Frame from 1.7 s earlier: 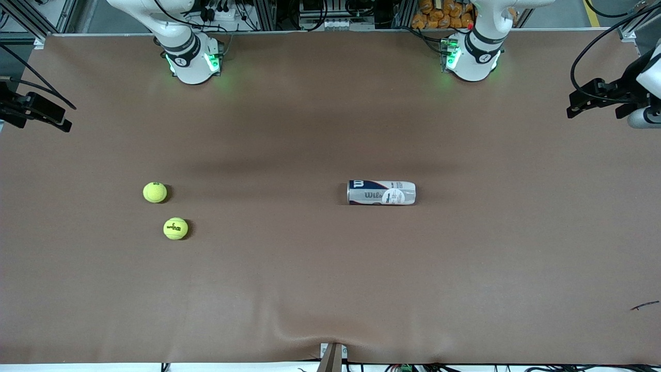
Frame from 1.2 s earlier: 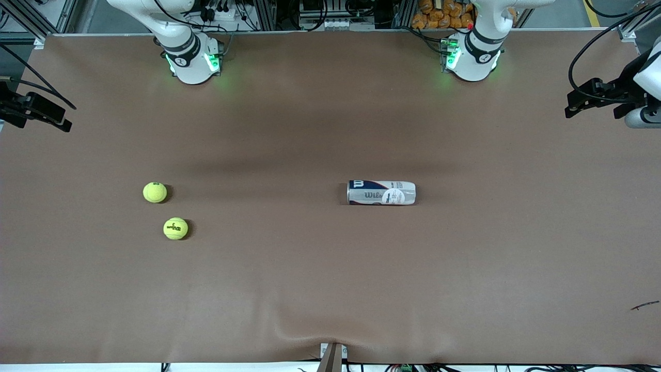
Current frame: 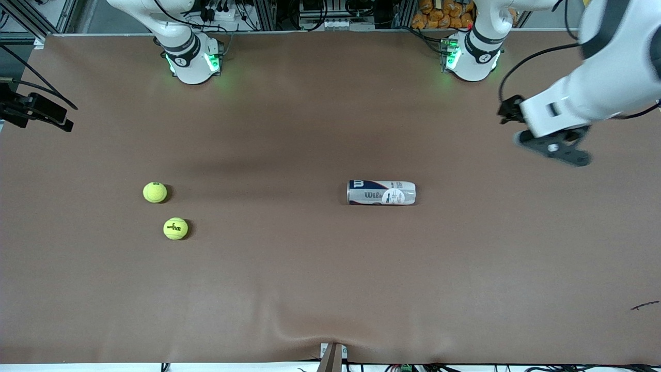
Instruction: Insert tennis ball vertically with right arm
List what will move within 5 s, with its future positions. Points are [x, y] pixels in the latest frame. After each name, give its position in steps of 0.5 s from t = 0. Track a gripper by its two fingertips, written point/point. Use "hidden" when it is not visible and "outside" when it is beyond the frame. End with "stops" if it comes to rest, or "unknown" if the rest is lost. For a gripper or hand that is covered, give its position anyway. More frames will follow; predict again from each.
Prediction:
robot's left gripper: [502, 122]/[540, 137] [462, 132]/[490, 156] [438, 155]/[450, 186] [413, 167]/[416, 197] [396, 168]/[396, 197] [390, 174]/[390, 202] [378, 179]/[378, 205] [378, 180]/[378, 205] [377, 183]/[377, 205] stops
robot's right gripper: [29, 124]/[70, 128] [29, 124]/[71, 128] [29, 123]/[71, 127] [39, 129]/[79, 133] [62, 150]/[99, 154] [67, 157]/[102, 161] [91, 166]/[123, 170] [120, 179]/[148, 182] [126, 183]/[153, 187] [136, 190]/[161, 195] [139, 190]/[163, 195]

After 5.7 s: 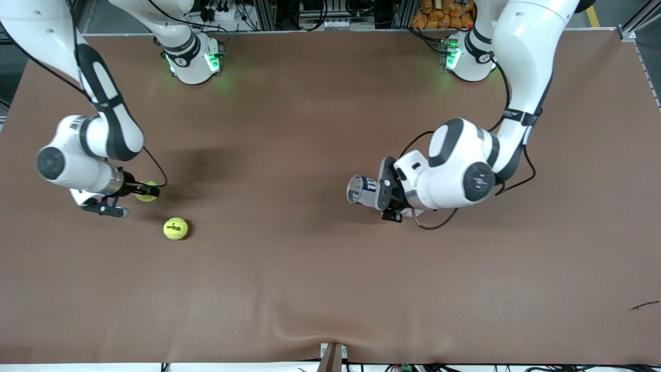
white and blue tennis ball can: [382, 197] [371, 197] [354, 196] [334, 195] [320, 189] [314, 183] stops
yellow tennis ball: [147, 191] [131, 175] [165, 152] [184, 151] [225, 153] [269, 159] [290, 162] [300, 162] [306, 165] [309, 176] [312, 187]
robot's left gripper: [383, 185]/[379, 209] [372, 186]/[367, 210] [355, 189]/[350, 213] [330, 188]/[326, 211] [307, 177]/[306, 200] [309, 173]/[308, 194] stops
robot's right gripper: [139, 190]/[156, 193] [116, 177]/[137, 180] [166, 147]/[189, 152] [182, 147]/[203, 156] [213, 144]/[231, 156] [262, 152]/[280, 167] [288, 159]/[304, 174] [300, 154]/[315, 169] [300, 155]/[315, 170] [297, 153]/[319, 173] [281, 155]/[304, 177]

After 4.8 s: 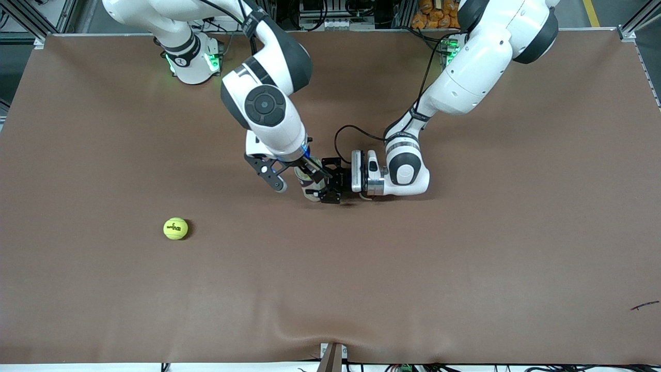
yellow tennis ball: [176, 228] [176, 228] [176, 228] [176, 228] [176, 228] [176, 228] [180, 223] [224, 193] [275, 164] [300, 162] [304, 165]
robot's right gripper: [292, 155]/[314, 176] [222, 157]/[248, 178] [139, 187]/[168, 202] [144, 219]/[170, 231] [161, 224]/[184, 234] [165, 221]/[186, 231] [170, 220]/[187, 227] [214, 188]/[233, 197] [270, 155]/[288, 168] [295, 151]/[311, 165] [305, 152]/[321, 166]

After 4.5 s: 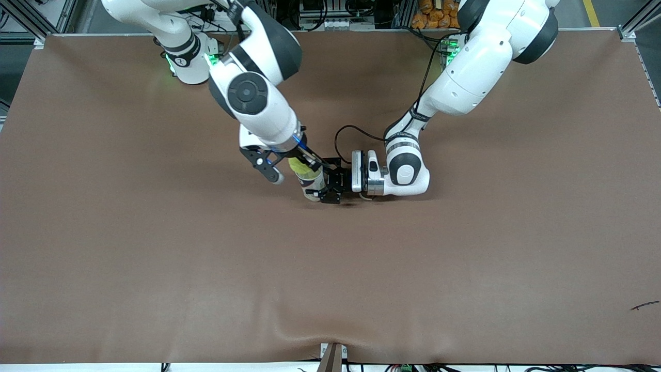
yellow tennis ball: [302, 162] [304, 166] [307, 169] [310, 176] stops
robot's left gripper: [307, 170]/[305, 191] [307, 170]/[306, 191] [307, 170]/[306, 191] [307, 169]/[306, 192] [312, 170]/[312, 196] [321, 172]/[322, 198] [340, 164]/[339, 191] [381, 166]/[377, 194] [418, 164]/[412, 193] [433, 165]/[427, 194] [471, 161]/[470, 192]
robot's right gripper: [297, 151]/[313, 165] [304, 152]/[320, 167] [300, 152]/[322, 172] [297, 153]/[319, 175] [243, 165]/[270, 184] [156, 183]/[187, 192] [105, 150]/[140, 151] [67, 123]/[108, 119] [46, 115]/[85, 118] [35, 122]/[78, 125] [34, 124]/[76, 127]

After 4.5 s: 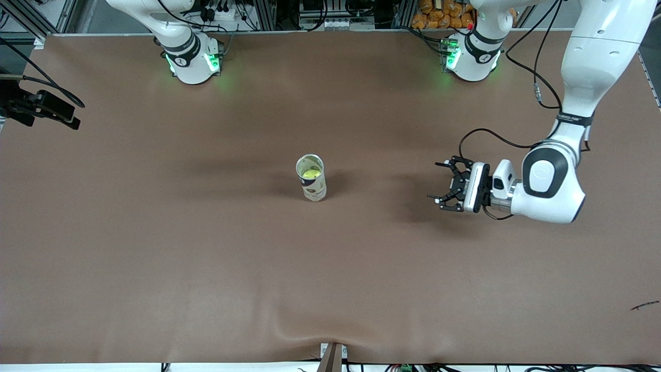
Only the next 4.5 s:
robot's left gripper: [435, 165]/[428, 194] [476, 159]/[475, 191] [513, 145]/[529, 174] [526, 121]/[559, 137] [544, 85]/[584, 94] [555, 100]/[597, 106] [560, 113]/[602, 114] [561, 120]/[604, 117] stops

